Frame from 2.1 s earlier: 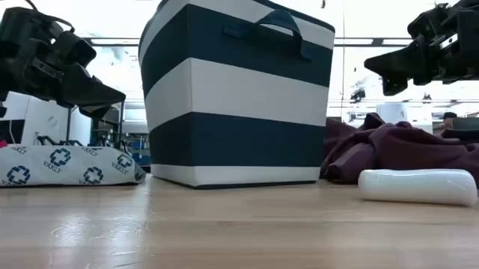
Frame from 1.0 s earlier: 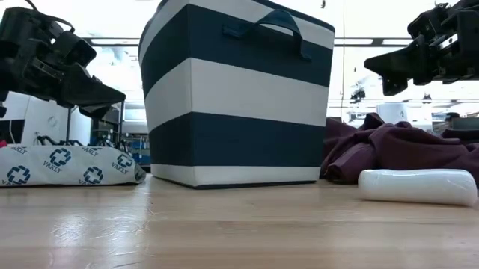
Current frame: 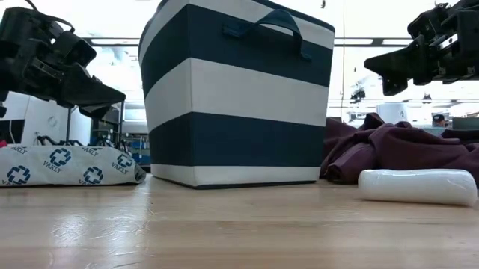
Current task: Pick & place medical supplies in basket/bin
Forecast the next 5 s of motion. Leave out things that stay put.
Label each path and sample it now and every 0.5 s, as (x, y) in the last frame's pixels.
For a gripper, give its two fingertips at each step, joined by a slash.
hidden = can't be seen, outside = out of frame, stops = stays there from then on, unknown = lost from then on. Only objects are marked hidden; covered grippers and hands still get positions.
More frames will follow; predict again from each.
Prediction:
right gripper: (364, 62)/(365, 66) (364, 61)/(365, 65) (361, 61)/(360, 67) (362, 40)/(357, 60) (394, 42)/(404, 56) outside outside outside outside (468, 36)/(446, 28) outside

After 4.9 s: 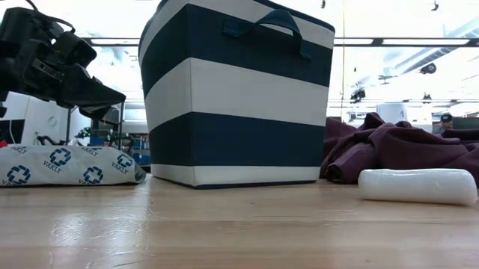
white wrapped gauze roll: (418, 187) (418, 187) (418, 187) (418, 187) (418, 187) (418, 187) (418, 187) (387, 135) hidden hidden hidden
right gripper: outside (275, 41)/(269, 46) outside outside outside (428, 143)/(401, 145) (439, 193)/(419, 186) (401, 143)/(394, 134) outside outside outside

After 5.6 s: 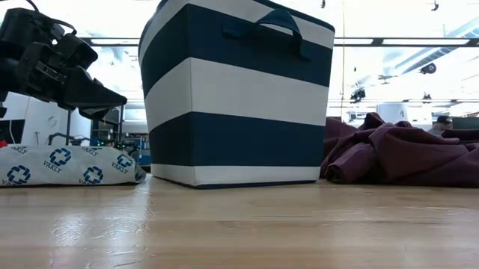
left gripper: (127, 99)/(125, 102) (129, 95)/(128, 98) (134, 94)/(132, 97) (128, 80)/(129, 89) (117, 55)/(119, 75) (105, 67)/(114, 78) (88, 136)/(106, 114) (75, 157)/(94, 146) (78, 156)/(93, 147) (78, 156)/(89, 148) (68, 156)/(79, 149)
right gripper: outside (367, 0)/(369, 2) (381, 27)/(382, 30) (389, 48)/(390, 52) (389, 53)/(389, 57) stops

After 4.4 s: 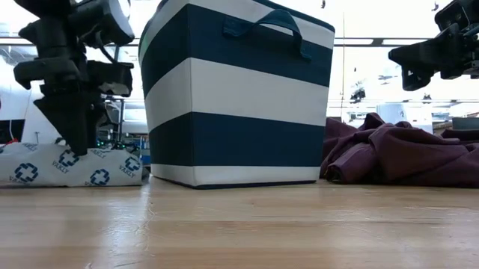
white Vakly package with blue crosses: (69, 166) (64, 166) (59, 166) (59, 136) (57, 77) (45, 7) hidden hidden hidden hidden hidden
left gripper: (80, 155)/(91, 147) (70, 156)/(81, 149) (61, 157)/(70, 151) (57, 112)/(66, 107) (53, 67)/(63, 64) outside outside outside outside outside outside

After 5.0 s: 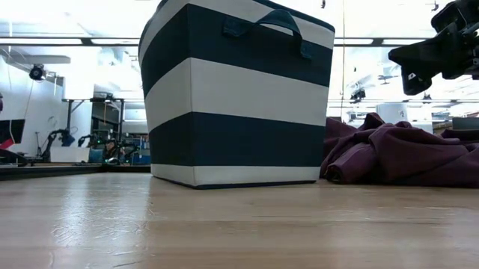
left gripper: outside outside (193, 39)/(199, 41) (198, 67)/(204, 69) (201, 73)/(207, 75) outside outside outside outside outside outside
right gripper: (388, 54)/(389, 58) (388, 54)/(389, 58) (388, 55)/(388, 59) (388, 56)/(388, 60) (387, 64)/(387, 68) (386, 68)/(387, 71) (386, 68)/(386, 72) (386, 71)/(386, 75) (386, 84)/(387, 88) (386, 97)/(387, 100) (386, 103)/(388, 107)

